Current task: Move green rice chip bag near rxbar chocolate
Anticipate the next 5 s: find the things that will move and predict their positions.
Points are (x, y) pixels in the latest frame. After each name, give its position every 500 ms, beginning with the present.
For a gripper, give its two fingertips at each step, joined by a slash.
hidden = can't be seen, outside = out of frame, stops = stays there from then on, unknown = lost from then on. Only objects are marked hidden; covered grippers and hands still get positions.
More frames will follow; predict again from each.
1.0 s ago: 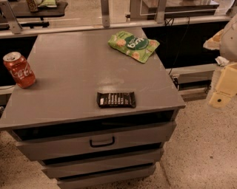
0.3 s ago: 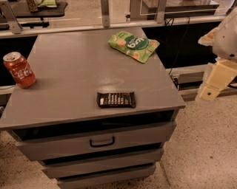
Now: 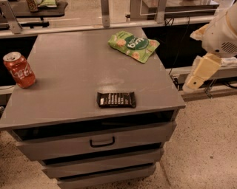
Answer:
green rice chip bag: (134, 46) (134, 46) (134, 46) (134, 46) (134, 46) (134, 46) (134, 46) (132, 46) (131, 46) (130, 44) (128, 43)
robot gripper: (186, 90)/(191, 36) (166, 77)/(175, 31) (150, 69)/(163, 31) (148, 68)/(162, 31) (141, 65)/(158, 30) (136, 58)/(157, 29) (132, 53)/(154, 28) (129, 51)/(147, 34) (130, 49)/(141, 39) (133, 46)/(139, 38) (133, 44)/(137, 36)

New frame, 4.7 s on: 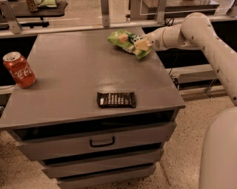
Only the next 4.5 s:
green rice chip bag: (130, 44) (126, 43) (121, 50) (120, 62) (118, 70) (118, 75) (121, 78) stops
robot gripper: (135, 45)/(140, 38) (133, 44)/(136, 36) (130, 50)/(132, 40) (128, 61)/(130, 50) (127, 68)/(127, 57) (127, 74)/(126, 62) (129, 79)/(127, 66) (140, 84)/(134, 51) (154, 70)/(157, 27) (164, 55)/(177, 9)

